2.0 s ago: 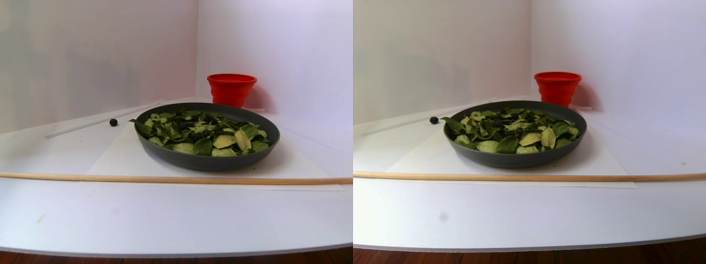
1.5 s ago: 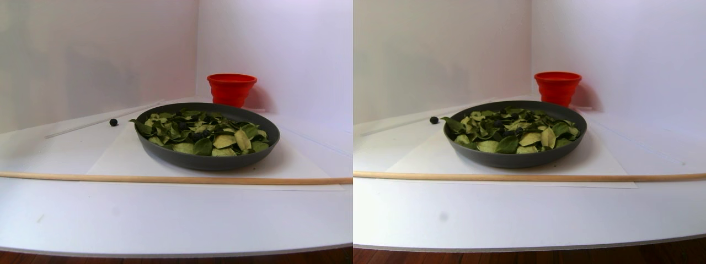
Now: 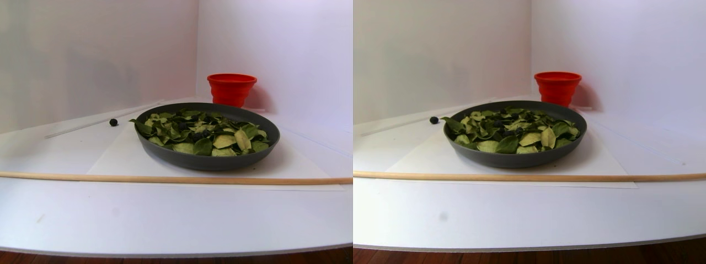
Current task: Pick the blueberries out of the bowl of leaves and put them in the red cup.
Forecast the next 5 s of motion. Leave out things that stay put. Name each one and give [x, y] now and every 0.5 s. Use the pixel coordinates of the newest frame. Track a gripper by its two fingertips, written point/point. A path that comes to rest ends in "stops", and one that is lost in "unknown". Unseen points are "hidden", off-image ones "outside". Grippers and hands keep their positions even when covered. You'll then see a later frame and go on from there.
black gripper with pink fingertips: outside outside outside outside outside outside outside outside [193, 33]/[219, 29] [195, 51]/[219, 49] [192, 67]/[216, 65]

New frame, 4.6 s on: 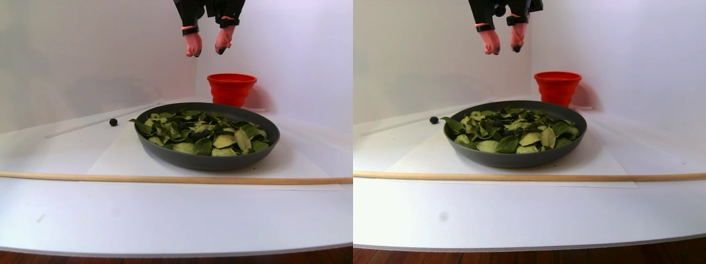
black gripper with pink fingertips: [195, 55]/[219, 53] [191, 70]/[215, 68] [190, 87]/[213, 86] [190, 104]/[212, 103] [189, 115]/[211, 114] [188, 123]/[210, 123] [186, 130]/[208, 130] [187, 134]/[207, 135] stops

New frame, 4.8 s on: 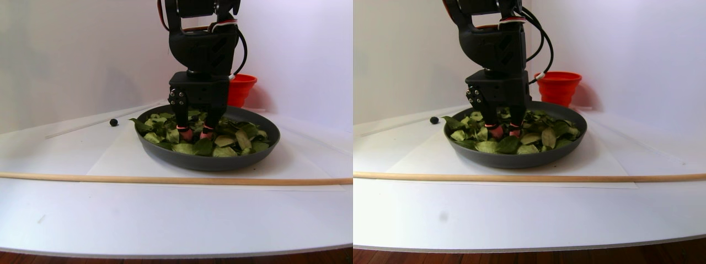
dark blueberry: [197, 136] [197, 136] [201, 127] [204, 112] [213, 108] [225, 89] [230, 81] [234, 73] [239, 67] hidden hidden
black gripper with pink fingertips: [189, 139]/[205, 139] [189, 139]/[205, 140] [192, 129]/[208, 129] [195, 114]/[212, 114] [204, 111]/[221, 110] [217, 91]/[233, 89] [222, 83]/[237, 81] [227, 75]/[241, 73] [231, 71]/[245, 67] stops

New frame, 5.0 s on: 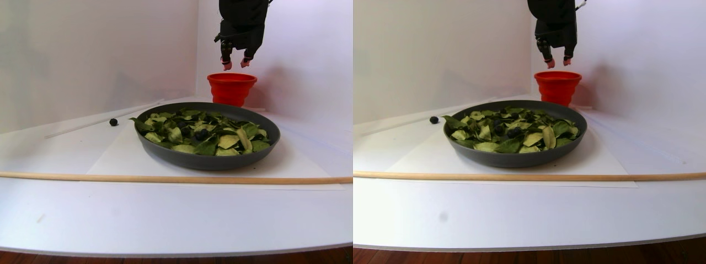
black gripper with pink fingertips: [228, 69]/[244, 67] [223, 70]/[240, 68] [218, 69]/[235, 67] [213, 68]/[229, 66] [203, 74]/[220, 72] [194, 79]/[211, 78] [185, 85]/[203, 84] [179, 92]/[199, 90] [176, 102]/[197, 100] [176, 115]/[197, 114] [175, 122]/[196, 121]

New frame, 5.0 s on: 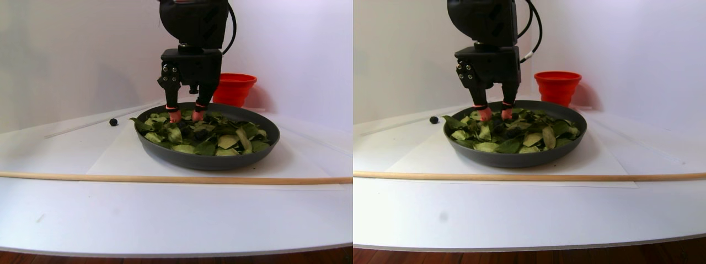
dark blueberry: [186, 125] [186, 125] [186, 126] [186, 128] [184, 129] [184, 128] [187, 123] [196, 113] [206, 103] [217, 93] [224, 82]
black gripper with pink fingertips: [175, 122]/[196, 121] [176, 126]/[196, 125] [176, 128]/[195, 128] [176, 131]/[195, 132] [176, 133]/[193, 133] [177, 131]/[192, 132] [179, 127]/[195, 127] [188, 116]/[203, 116] [198, 106]/[214, 104] [208, 96]/[224, 94] [216, 86]/[231, 83]

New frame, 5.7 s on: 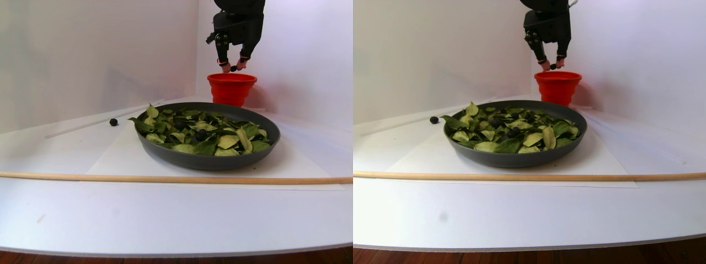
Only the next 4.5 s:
black gripper with pink fingertips: [226, 71]/[240, 68] [227, 70]/[242, 67] [227, 68]/[240, 66] [224, 74]/[240, 72] [219, 73]/[235, 71] [208, 72]/[223, 70] [195, 75]/[211, 74] [184, 78]/[201, 77] [173, 85]/[190, 85] [169, 91]/[188, 91]

